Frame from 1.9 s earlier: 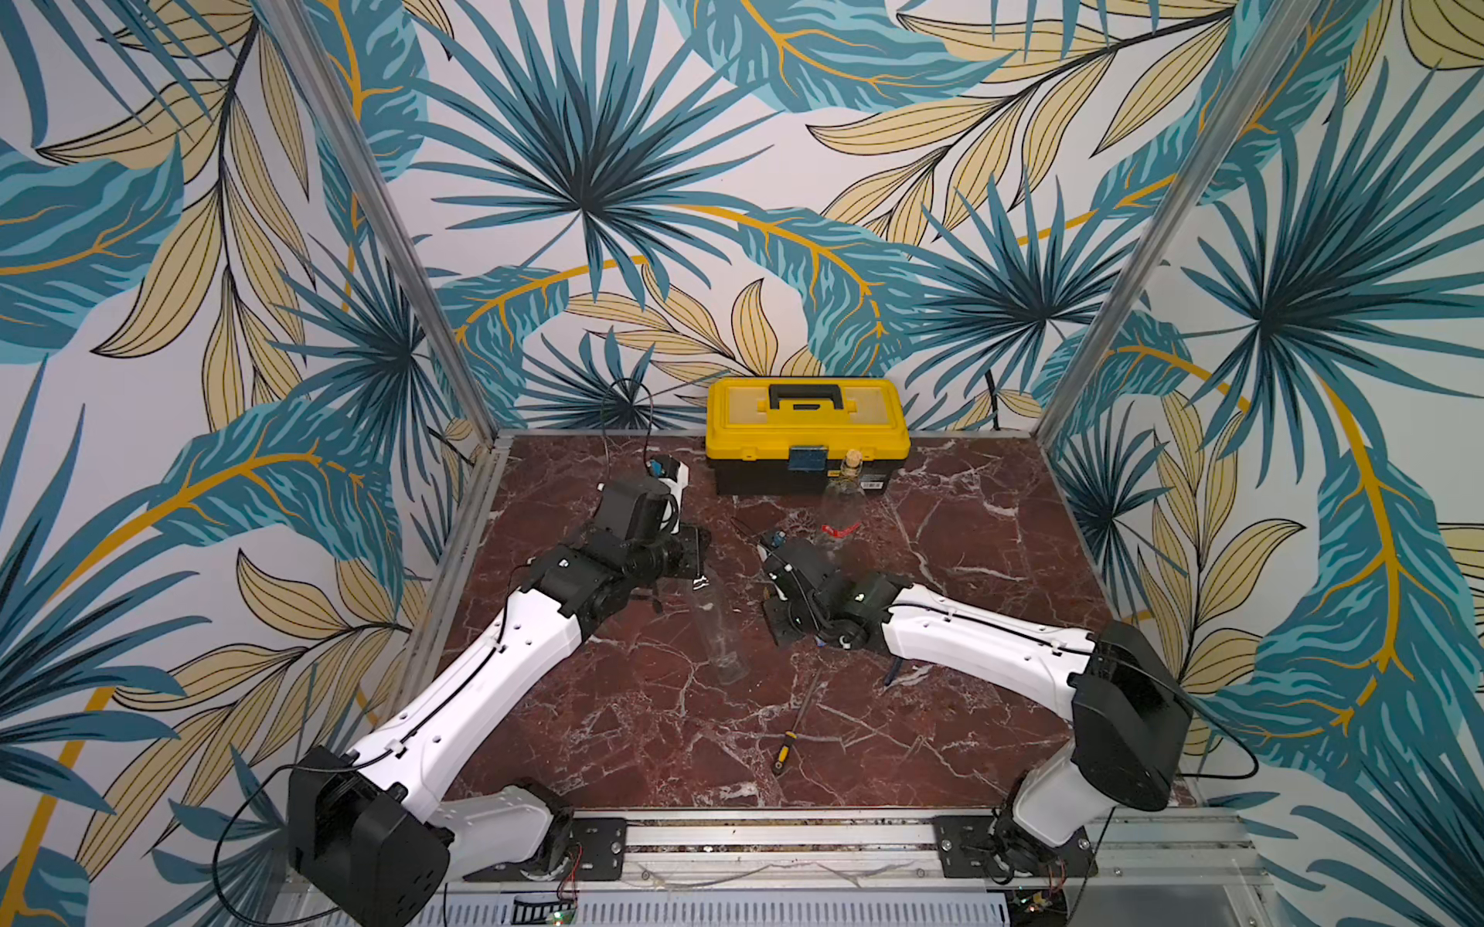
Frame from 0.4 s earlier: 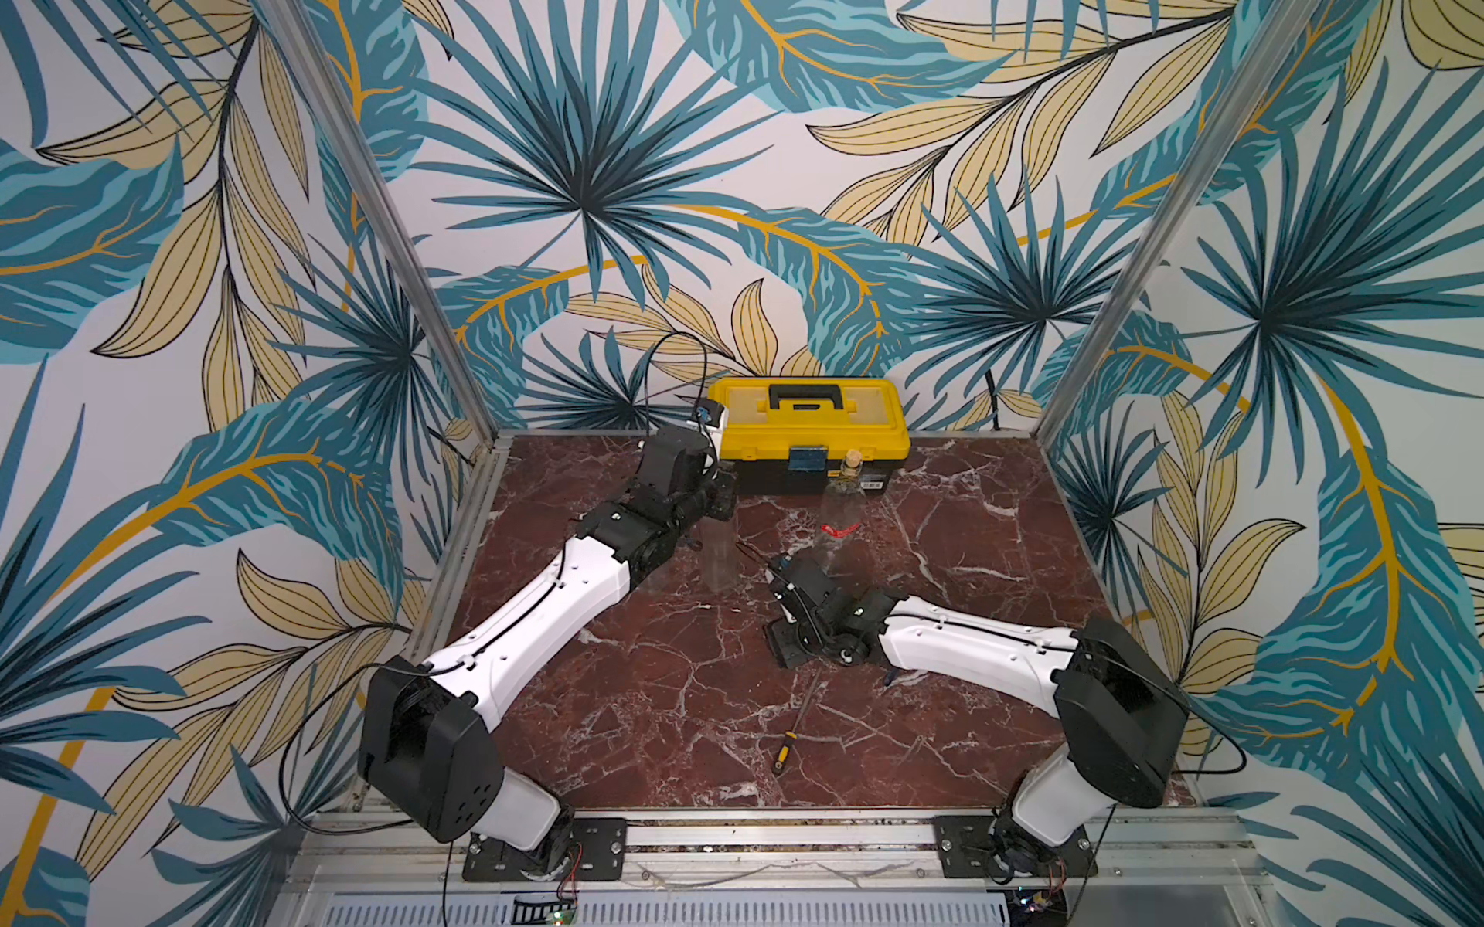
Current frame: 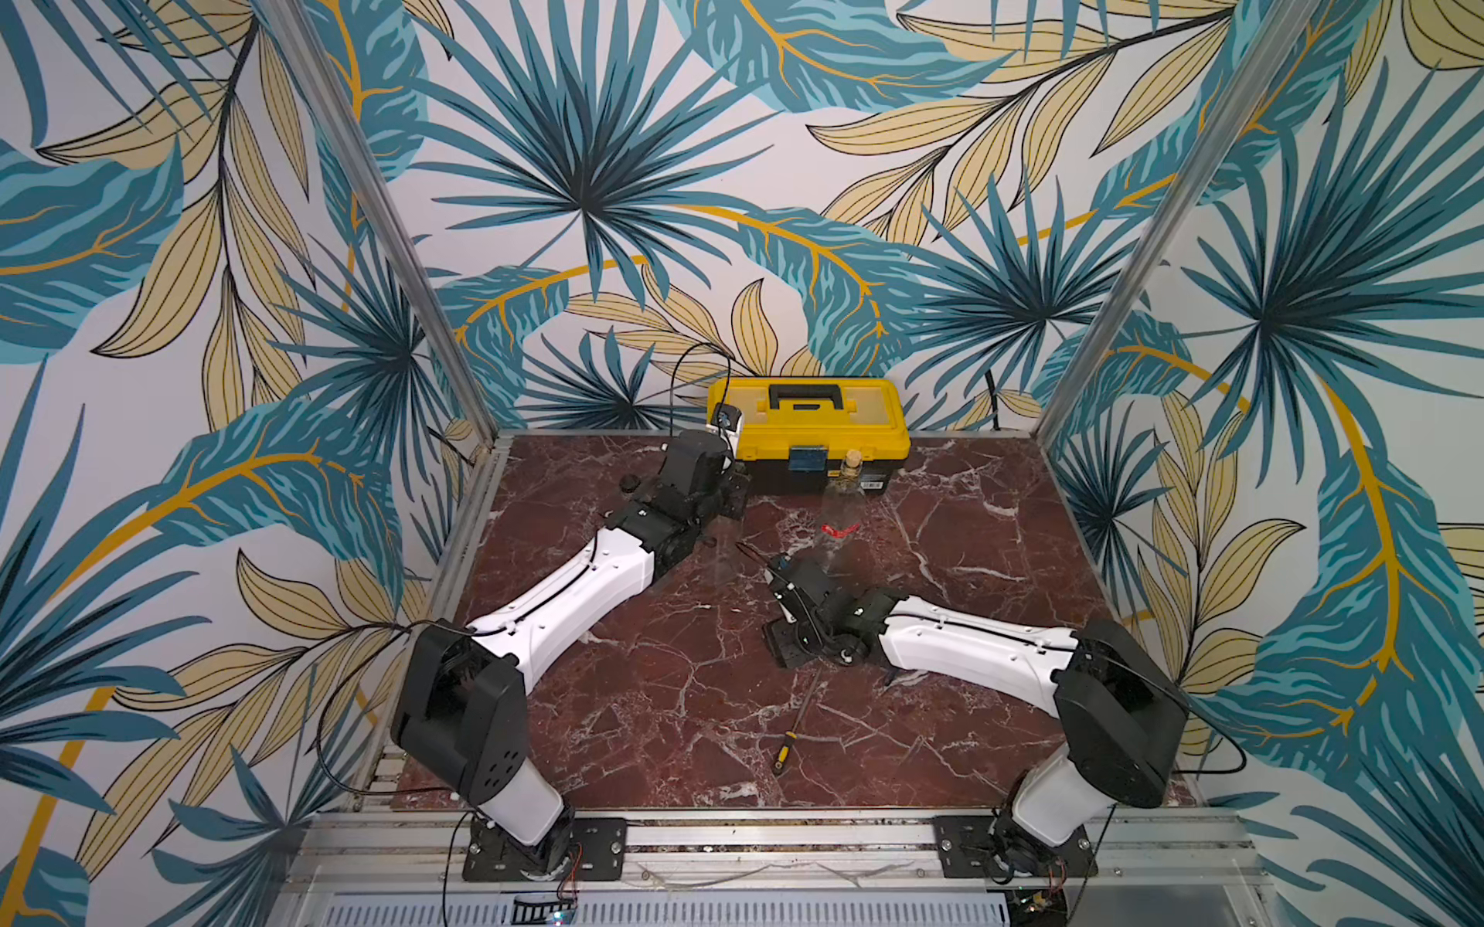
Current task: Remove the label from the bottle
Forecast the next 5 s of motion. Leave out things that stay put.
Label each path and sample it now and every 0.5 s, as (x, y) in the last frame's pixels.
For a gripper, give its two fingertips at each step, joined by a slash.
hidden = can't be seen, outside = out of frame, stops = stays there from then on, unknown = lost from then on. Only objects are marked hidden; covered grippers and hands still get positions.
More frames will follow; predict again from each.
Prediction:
left gripper: (737, 501)/(740, 482) (737, 505)/(740, 477) (735, 508)/(740, 475) (737, 554)/(740, 521) (738, 600)/(740, 568) (740, 647)/(740, 614) (748, 629)/(753, 595) (803, 572)/(812, 535) (846, 518)/(857, 481) (857, 502)/(868, 469) (860, 499)/(871, 470)
right gripper: (781, 665)/(768, 633) (781, 665)/(768, 633) (781, 665)/(768, 633) (775, 659)/(764, 627) (769, 653)/(760, 622) (763, 647)/(756, 616) (819, 616)/(815, 582) (866, 584)/(868, 549) (878, 575)/(881, 540) stops

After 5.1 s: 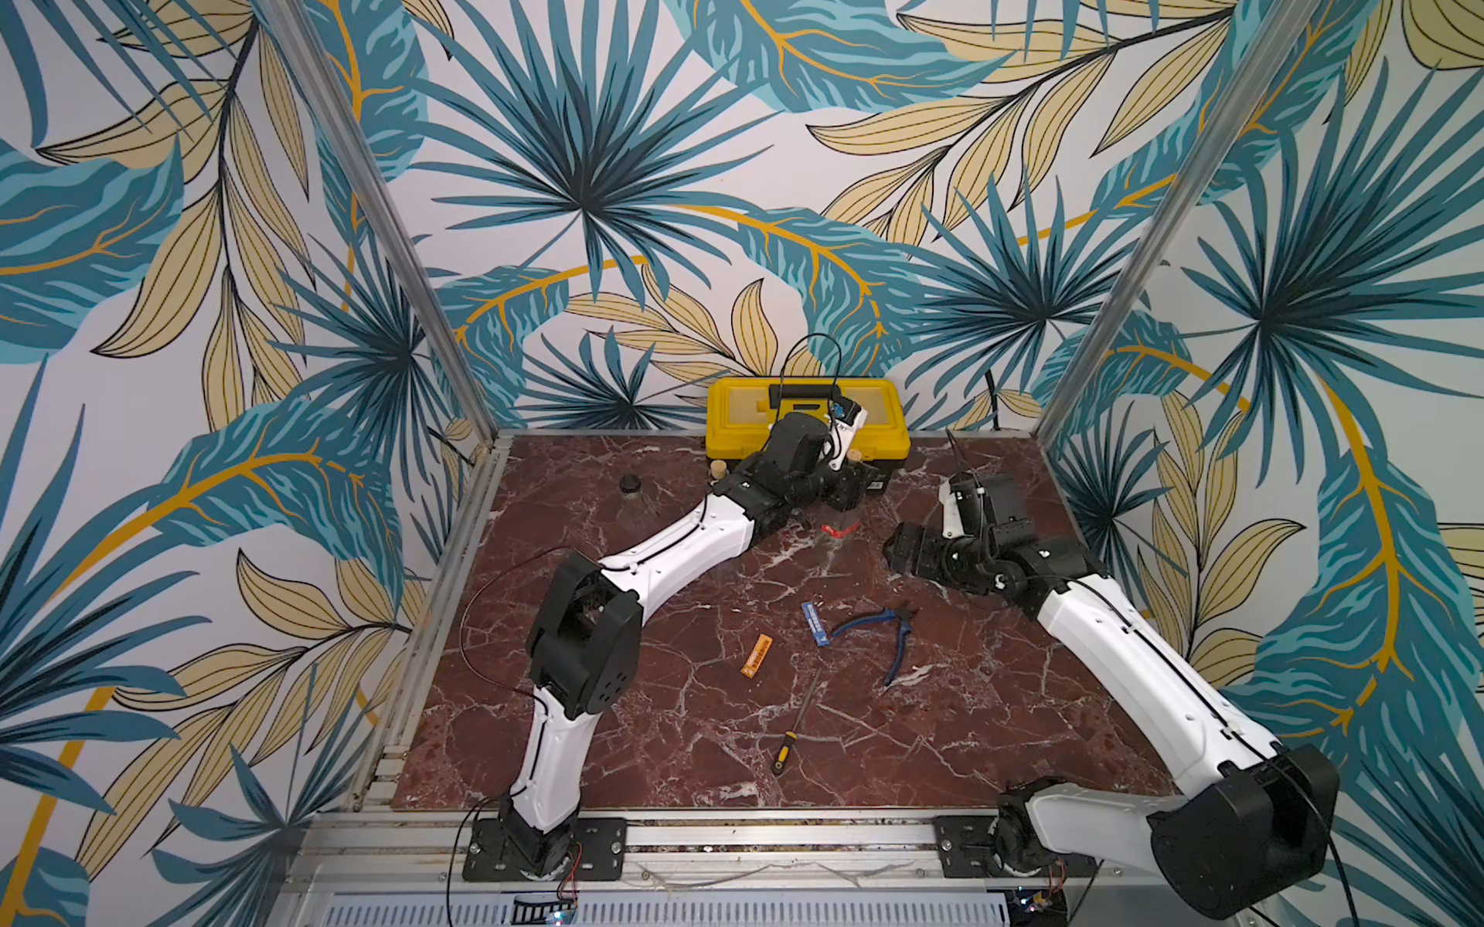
wide clear glass bottle with cork: (839, 519) (839, 519) (842, 524) (841, 528) (836, 535) (824, 563) (800, 568) (771, 564) (757, 561) (748, 564) (743, 571)
red label: (835, 533) (835, 533) (844, 533) (843, 535) (839, 545) (833, 575) (810, 584) (783, 578) (769, 575) (760, 578) (757, 581)
left gripper: (860, 498)/(872, 470) (856, 491)/(865, 470) (851, 491)/(860, 473) (847, 492)/(855, 473) (838, 495)/(845, 474) (817, 514)/(819, 495) (786, 507)/(786, 486) (753, 495)/(753, 474) (737, 486)/(737, 465) (727, 481)/(724, 460) (720, 476)/(716, 451)
right gripper: (888, 568)/(890, 533) (886, 565)/(888, 531) (883, 568)/(886, 533) (881, 571)/(884, 537) (873, 585)/(875, 552) (859, 625)/(847, 595) (846, 653)/(820, 623) (807, 647)/(778, 615) (792, 641)/(758, 610) (780, 642)/(744, 614) (764, 644)/(744, 626)

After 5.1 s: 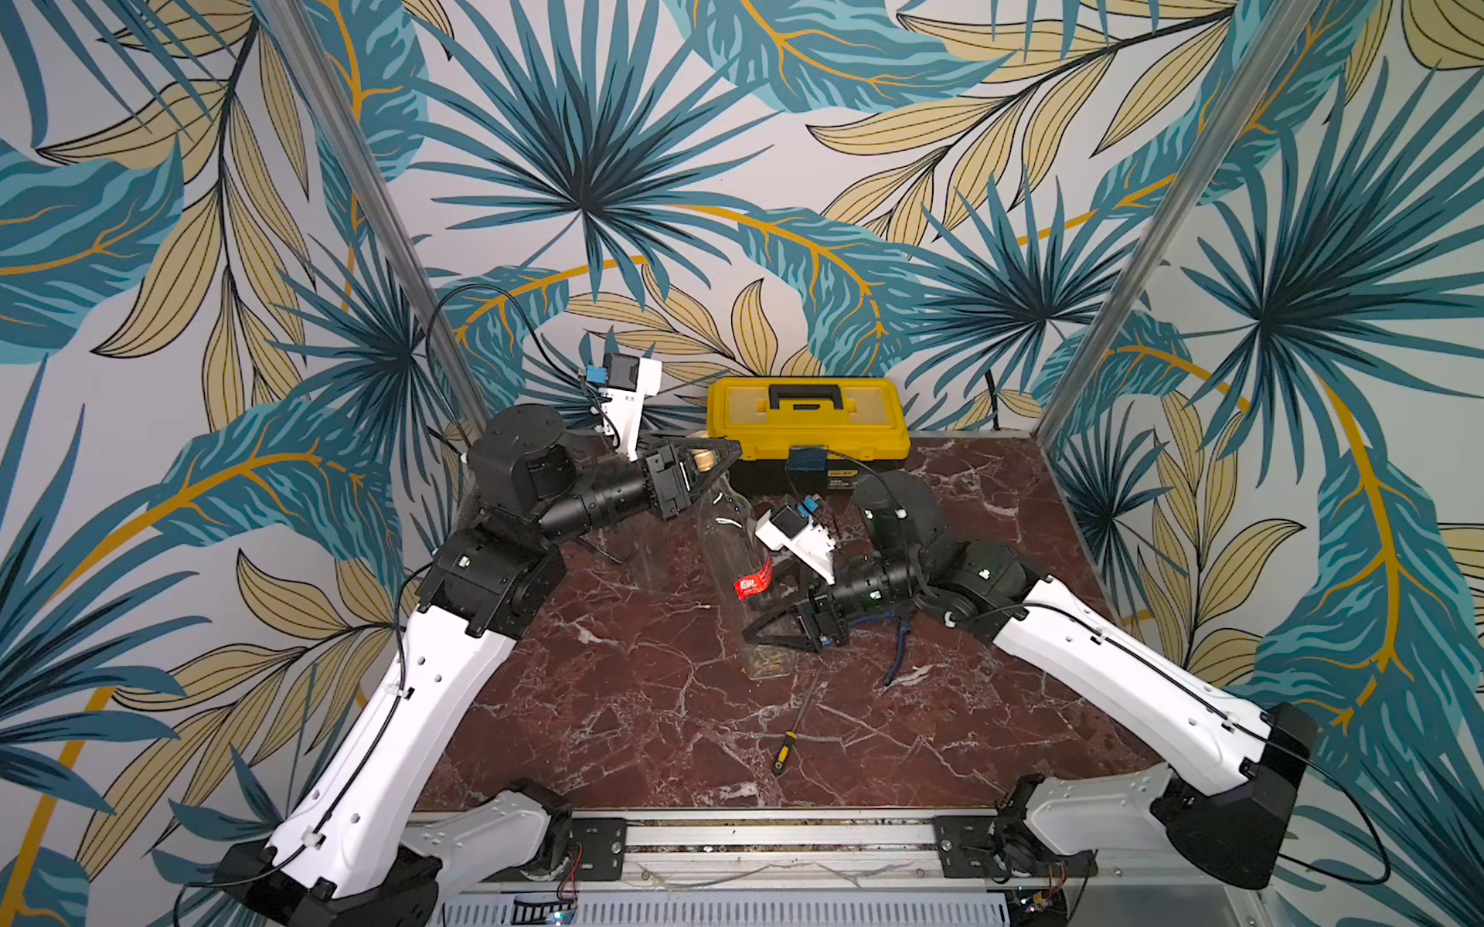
wide clear glass bottle with cork: (742, 572) (742, 577) (726, 621) (708, 635) (690, 649) (681, 654) stops
red label: (756, 582) (754, 586) (744, 619) (726, 630) (708, 641) (702, 647) (697, 648) stops
left gripper: (719, 475)/(714, 450) (716, 480)/(710, 454) (693, 542)/(689, 521) (671, 563)/(672, 544) (650, 584)/(655, 567) (640, 591)/(649, 575) stops
right gripper: (761, 644)/(744, 628) (756, 644)/(742, 630) (754, 644)/(742, 633) (737, 648)/(726, 639) (720, 652)/(710, 645) (706, 657)/(699, 650) (700, 663)/(693, 656) stops

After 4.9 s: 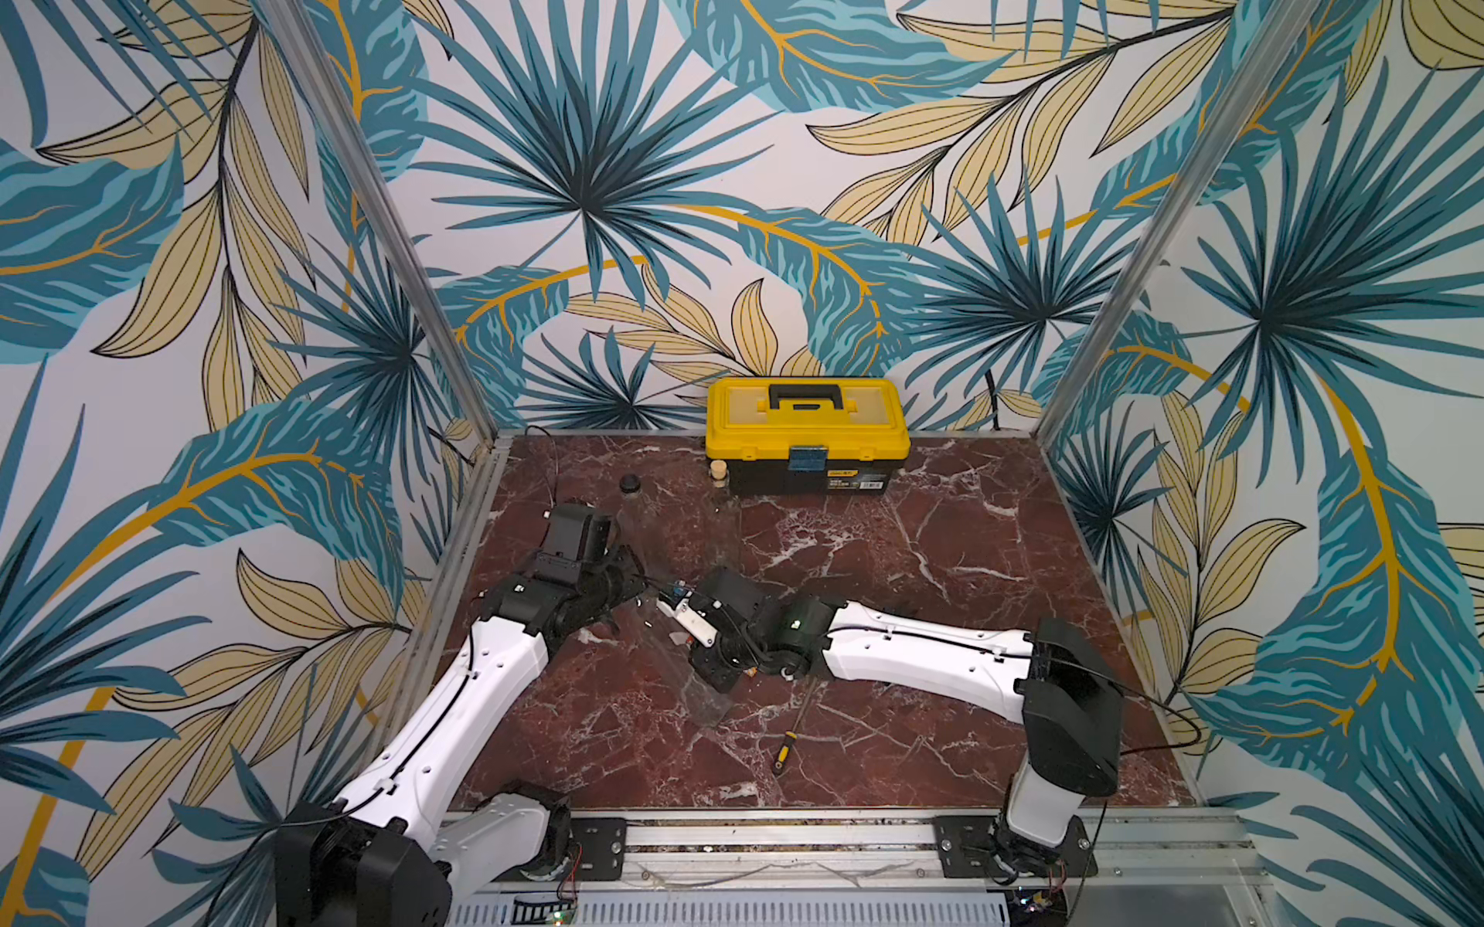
right gripper: (696, 663)/(689, 656) (693, 661)/(686, 654) (693, 663)/(686, 656) (695, 661)/(688, 655) (701, 655)/(694, 648) (706, 652)/(699, 645) (713, 649)/(706, 642) (715, 646)/(708, 639) (716, 643)/(709, 636) stops

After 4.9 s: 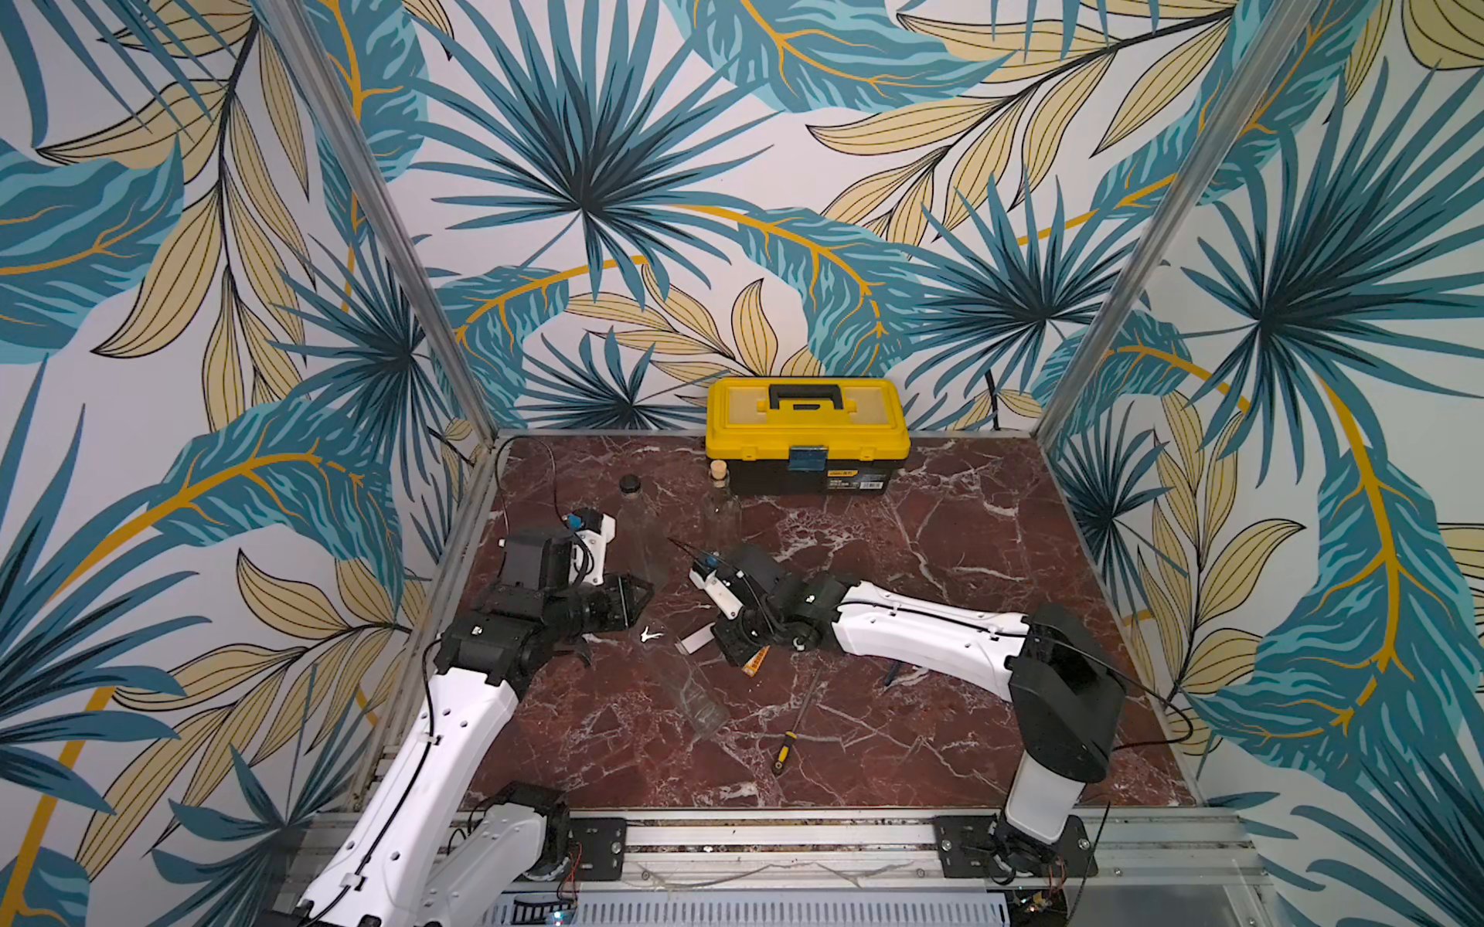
wide clear glass bottle with cork: (677, 672) (684, 672) (686, 672) (686, 672) (683, 667) (673, 645) (663, 627) (662, 626) (667, 623) (675, 615) (683, 598)
red label: (698, 640) (700, 637) (704, 633) (709, 624) (718, 617) (731, 620) (738, 634) (742, 654) (747, 666) stops
left gripper: (638, 610)/(647, 591) (645, 614)/(654, 596) (647, 614)/(656, 596) (647, 614)/(656, 596) (644, 609)/(653, 590) (632, 592)/(642, 573) (622, 579)/(631, 560) (619, 578)/(628, 559) (629, 576)/(638, 556) (650, 572)/(657, 551) (671, 560)/(677, 539)
right gripper: (719, 635)/(712, 628) (719, 633)/(712, 626) (719, 630)/(712, 623) (720, 627)/(714, 620) (727, 624)/(720, 617) (739, 623)/(732, 615) (742, 633)/(735, 621) (738, 650)/(728, 630) (747, 648)/(734, 623) (764, 626)/(750, 598) (777, 599)/(766, 569)

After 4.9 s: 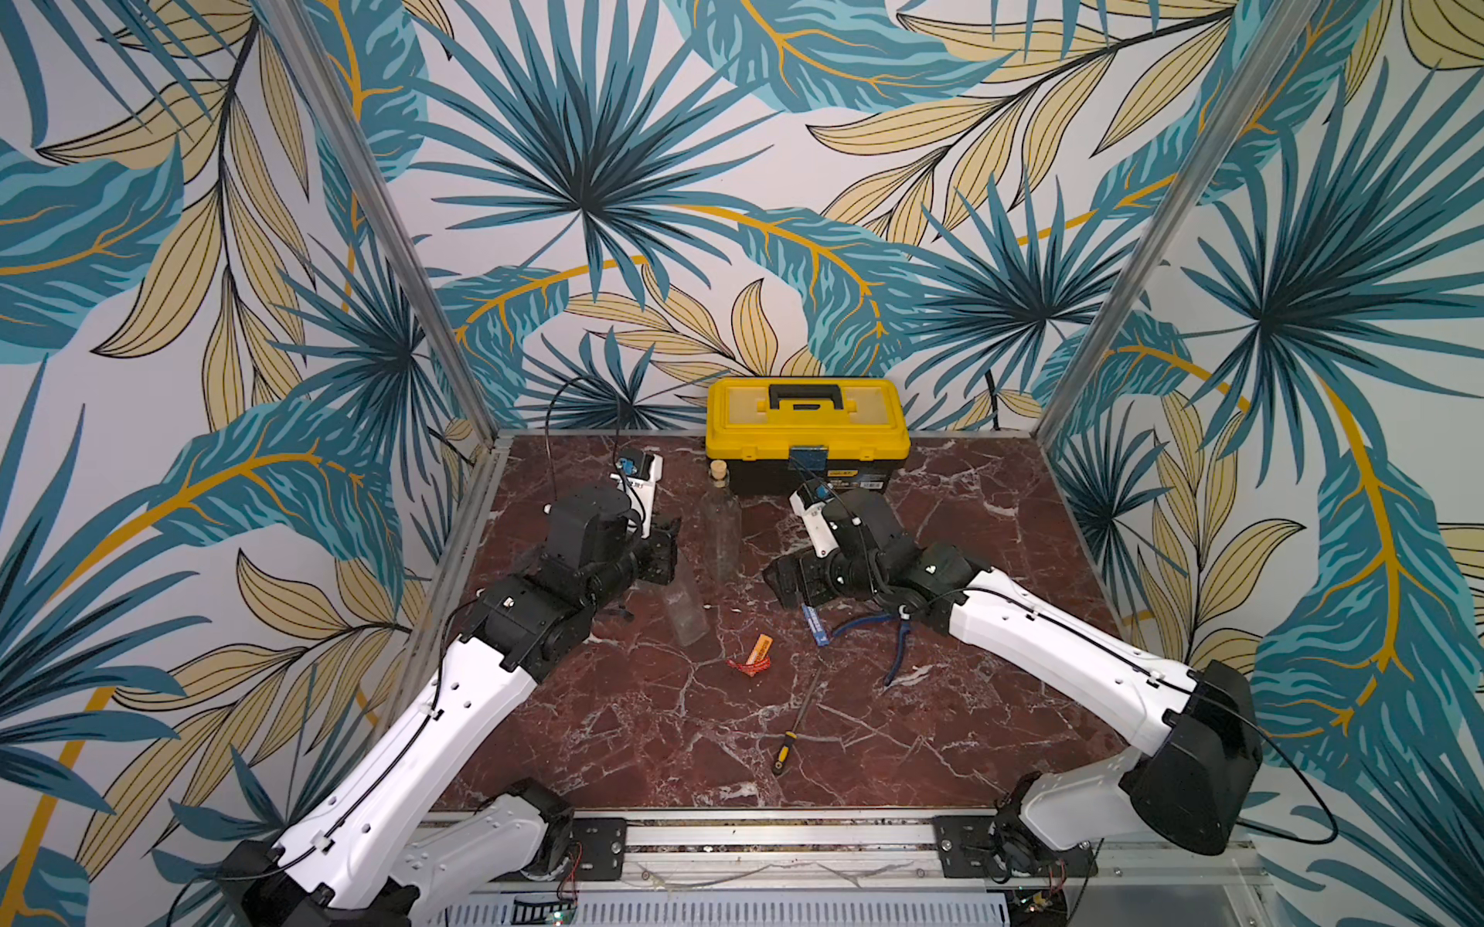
wide clear glass bottle with cork: (679, 600) (696, 589) (728, 571) (769, 549) (801, 533) (811, 527) stops
left gripper: (665, 561)/(672, 540) (691, 556)/(696, 535) (729, 543)/(736, 524) (777, 517)/(784, 499) (810, 499)/(817, 481) (820, 496)/(827, 477) (823, 494)/(833, 469) (825, 492)/(840, 458) (826, 470)/(844, 429) (747, 480)/(756, 429) (665, 516)/(663, 471)
right gripper: (777, 600)/(765, 570) (779, 596)/(768, 565) (790, 591)/(779, 559) (816, 593)/(806, 559) (832, 586)/(823, 551) (837, 586)/(827, 551) (838, 588)/(829, 553) (839, 590)/(830, 555) (839, 591)/(830, 556) (835, 591)/(823, 559) (829, 585)/(815, 553)

